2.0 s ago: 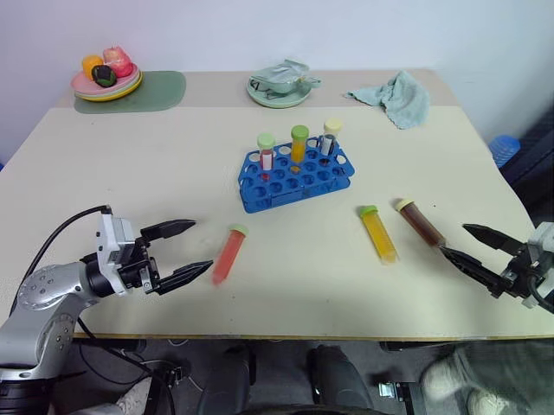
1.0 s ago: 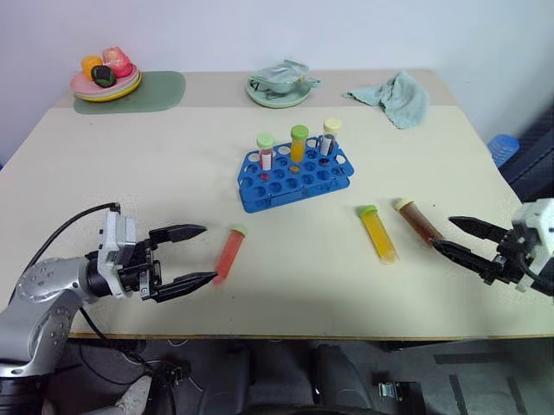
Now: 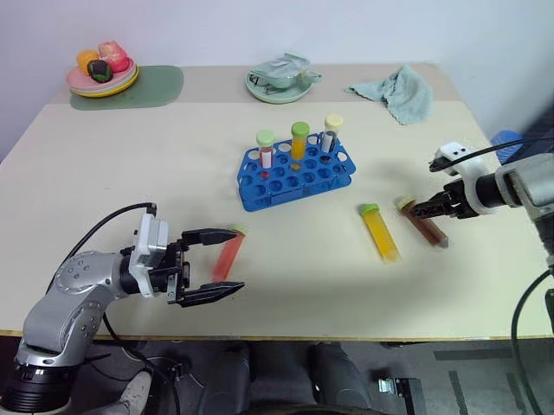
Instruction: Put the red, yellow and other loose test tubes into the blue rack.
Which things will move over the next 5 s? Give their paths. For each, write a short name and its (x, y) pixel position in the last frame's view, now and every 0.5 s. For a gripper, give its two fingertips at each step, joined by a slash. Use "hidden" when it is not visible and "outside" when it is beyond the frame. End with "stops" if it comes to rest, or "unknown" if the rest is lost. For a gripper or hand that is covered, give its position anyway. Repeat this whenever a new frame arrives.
brown test tube with cream cap: (423, 223) (423, 223) (424, 222) (402, 198) (361, 156) (343, 144) (338, 139) (336, 144) (335, 149) (332, 156) (334, 157)
yellow test tube with green cap: (380, 233) (380, 233) (379, 232) (379, 232) (377, 232) (369, 230) (367, 230) (364, 230) (365, 230) (368, 230) (373, 229)
left gripper: (238, 233)/(245, 284) (239, 243)/(246, 293) (236, 246)/(242, 297) (233, 243)/(241, 293) (228, 228)/(242, 274) (223, 207)/(244, 247) (216, 201)/(240, 238) (217, 199)/(240, 237) (219, 198)/(242, 236) (223, 202)/(246, 240) (231, 205)/(252, 244)
right gripper: (409, 212)/(418, 206) (400, 216)/(407, 207) (407, 219)/(417, 210) (387, 194)/(398, 185) (351, 150)/(365, 143) (337, 133)/(354, 130) (332, 129)/(350, 127) (329, 136)/(348, 133) (328, 139)/(348, 134) (329, 141)/(360, 129) (344, 168)/(371, 153)

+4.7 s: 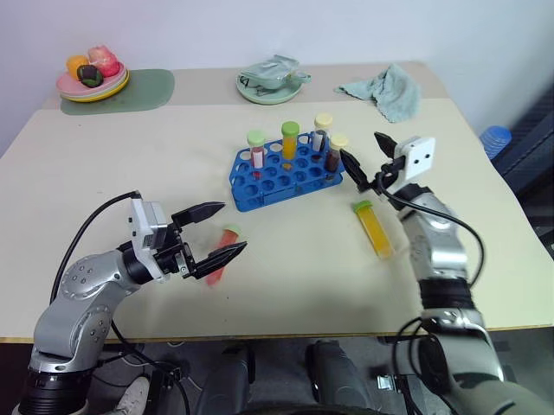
yellow test tube with green cap: (373, 229) (372, 229) (372, 229) (367, 227) (357, 225) (347, 222) (312, 184) (298, 146) (308, 150) (307, 158) (305, 158)
left gripper: (226, 203)/(248, 242) (234, 207)/(254, 246) (242, 210)/(261, 250) (244, 211)/(263, 250) (243, 210)/(262, 250) (242, 210)/(261, 249) (236, 205)/(257, 243) (227, 200)/(249, 237) stops
right gripper: (340, 149)/(374, 132) (347, 181)/(369, 168) (353, 212)/(364, 203) (343, 218)/(354, 209) (336, 215)/(347, 206) (329, 212)/(339, 204) (301, 175)/(317, 169) (291, 135)/(313, 132) (300, 142)/(322, 138) (298, 152)/(321, 147) (296, 152)/(318, 148)

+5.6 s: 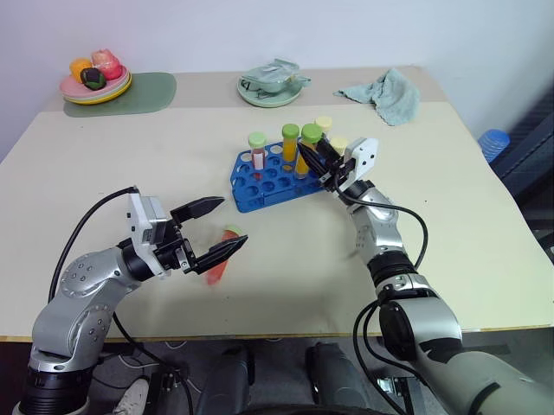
brown test tube with cream cap: (335, 159) (333, 159) (332, 159) (334, 160) (337, 161) (338, 160) (341, 160) (338, 159) (341, 159) (345, 159) (348, 159)
yellow test tube with green cap: (306, 151) (309, 152) (306, 153) (306, 160) (306, 167) (305, 171) (307, 170) (305, 169) (307, 168) (311, 168) (313, 168)
left gripper: (225, 199)/(248, 236) (225, 198)/(249, 235) (226, 197)/(249, 234) (226, 197)/(249, 234) (226, 197)/(249, 234) (227, 198)/(250, 235) (220, 201)/(249, 230) (225, 212)/(234, 220) (228, 220)/(232, 225) (229, 228)/(233, 233) (236, 233)/(242, 239)
right gripper: (297, 143)/(319, 138) (300, 143)/(322, 139) (296, 144)/(319, 139) (296, 151)/(318, 147) (296, 159)/(318, 155) (292, 166)/(317, 153) (307, 179)/(330, 158) (367, 250)/(371, 212) (366, 269)/(365, 228) (347, 273)/(346, 230) (332, 282)/(331, 238)

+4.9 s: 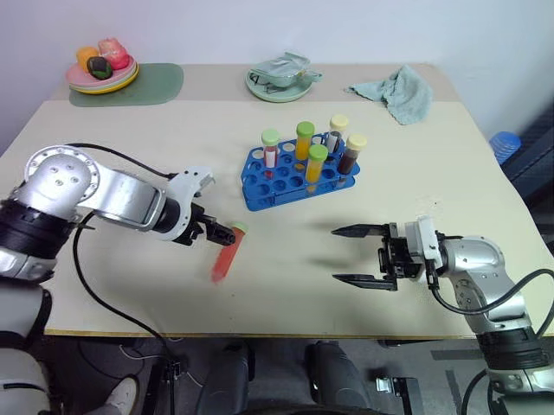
red test tube with light green cap: (229, 252) (226, 253) (222, 252) (210, 248) (221, 241) (260, 191) (276, 145) (288, 164) (285, 168) (282, 171) (280, 173)
left gripper: (230, 233)/(235, 240) (233, 232)/(240, 240) (227, 232)/(234, 240) (217, 231)/(224, 238) (228, 220)/(235, 226) (267, 169)/(275, 175) (273, 121)/(293, 132) (284, 150)/(303, 158) (280, 154)/(299, 163) (277, 158)/(294, 167) (271, 158)/(292, 169)
right gripper: (332, 276)/(331, 233) (331, 284)/(332, 240) (331, 285)/(334, 241) (330, 282)/(333, 237) (329, 279)/(332, 234) (324, 266)/(328, 224) (325, 250)/(335, 211) (355, 241)/(370, 207) (362, 243)/(379, 210) (370, 244)/(389, 213) (372, 238)/(391, 208)

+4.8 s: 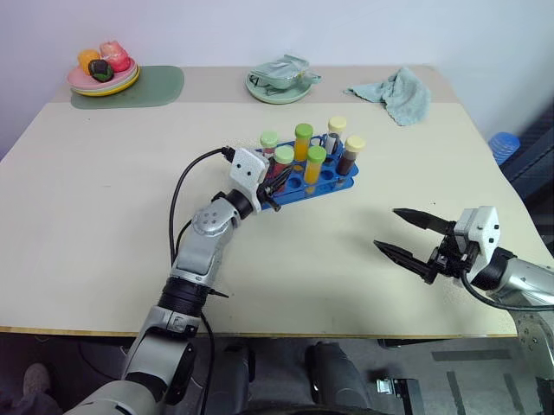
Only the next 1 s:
left gripper: (274, 159)/(293, 167) (267, 156)/(292, 173) (259, 153)/(292, 180)
right gripper: (373, 241)/(392, 210) (370, 234)/(390, 204) (366, 227)/(387, 198)

